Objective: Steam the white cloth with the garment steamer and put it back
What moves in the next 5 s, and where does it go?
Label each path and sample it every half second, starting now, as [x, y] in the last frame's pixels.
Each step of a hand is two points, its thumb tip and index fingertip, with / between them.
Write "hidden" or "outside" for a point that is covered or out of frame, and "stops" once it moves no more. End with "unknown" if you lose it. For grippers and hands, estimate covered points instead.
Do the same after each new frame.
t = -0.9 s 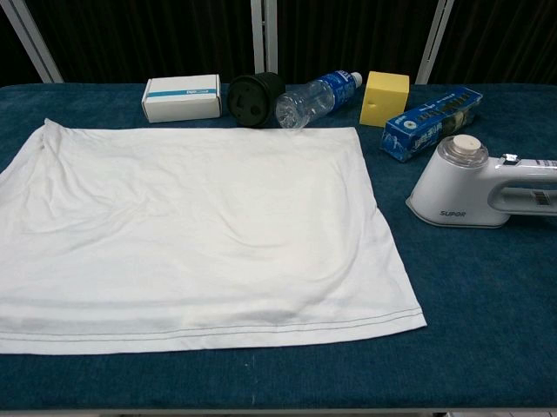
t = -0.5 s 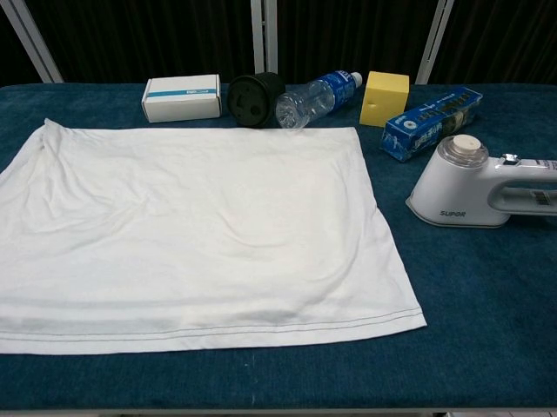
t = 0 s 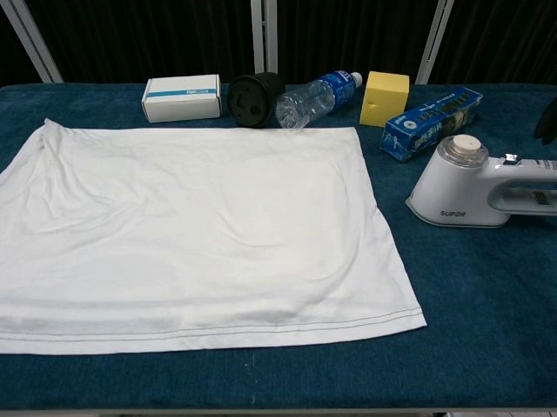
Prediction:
white handheld garment steamer: [488, 186] [488, 186] [489, 188] [492, 191] [493, 198] [496, 198] [477, 180] [420, 146] [358, 153] [311, 177] [293, 216]
left robot hand: outside outside outside outside outside outside outside [17, 217]/[72, 159] [55, 231]/[100, 185] [86, 243]/[123, 208] [90, 248]/[126, 213]
right robot hand: [555, 178]/[535, 136] [516, 202]/[505, 160] [515, 211]/[505, 162] [512, 222]/[506, 166] [507, 229]/[505, 173] [503, 222]/[504, 174] [482, 200]/[480, 155] [423, 164]/[419, 116] [360, 166]/[356, 123] [314, 187]/[309, 149] [298, 227]/[287, 186]

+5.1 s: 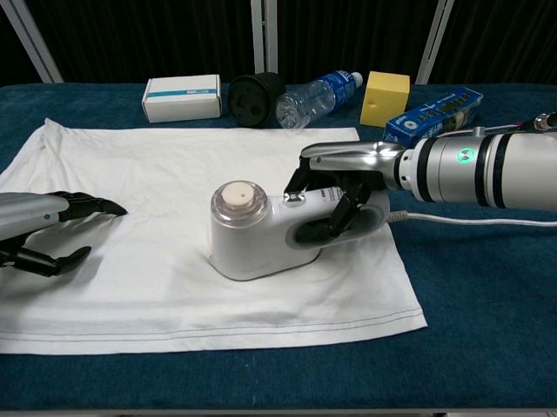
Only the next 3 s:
white handheld garment steamer: [292, 226] [303, 200] [297, 218] [340, 236] [434, 187] [484, 174] [486, 179]
left robot hand: [91, 248]/[127, 213] [93, 248]/[129, 213] [93, 249]/[129, 213] [79, 238]/[115, 200] [40, 208]/[78, 170] [15, 195]/[53, 156] outside
right robot hand: [297, 237]/[285, 195] [307, 211]/[298, 169] [300, 225]/[289, 185] [347, 246]/[334, 200] [440, 201]/[436, 157] [504, 175]/[495, 135] [542, 147]/[516, 109]

